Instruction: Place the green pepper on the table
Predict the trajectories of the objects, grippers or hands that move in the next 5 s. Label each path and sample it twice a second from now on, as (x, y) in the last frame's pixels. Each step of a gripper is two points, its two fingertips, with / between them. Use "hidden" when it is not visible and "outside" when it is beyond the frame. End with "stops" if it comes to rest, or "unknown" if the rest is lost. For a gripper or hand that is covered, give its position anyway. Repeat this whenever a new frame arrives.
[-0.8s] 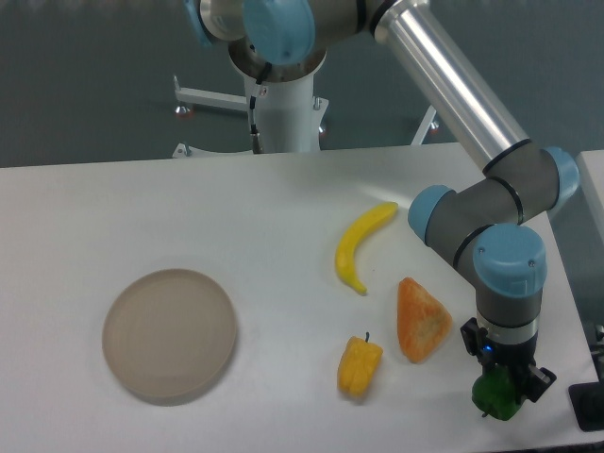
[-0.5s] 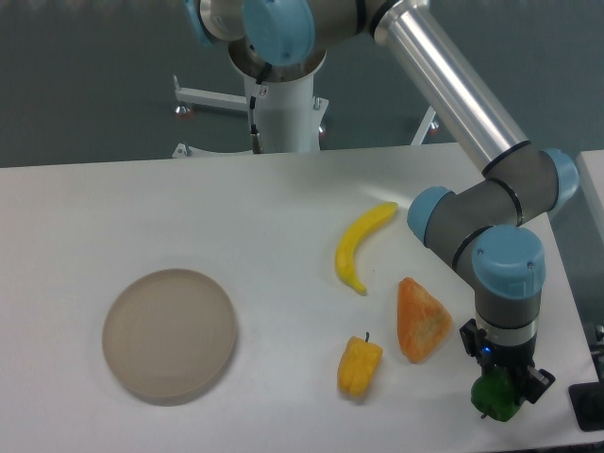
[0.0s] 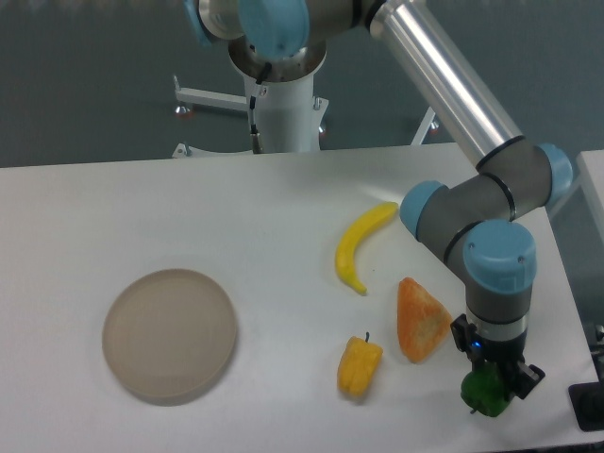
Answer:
green bell pepper: (487, 389) (429, 338) (367, 306) (323, 301) (303, 301) (290, 300) stops
gripper: (504, 394)/(483, 377) (455, 338)/(436, 323) (381, 296)/(363, 283) (333, 300)/(313, 291) (315, 297)/(296, 287) (304, 298)/(284, 288) (300, 299)/(281, 289) (301, 299)/(280, 288) (305, 300)/(276, 285) (308, 301)/(274, 283) (336, 301)/(294, 282)

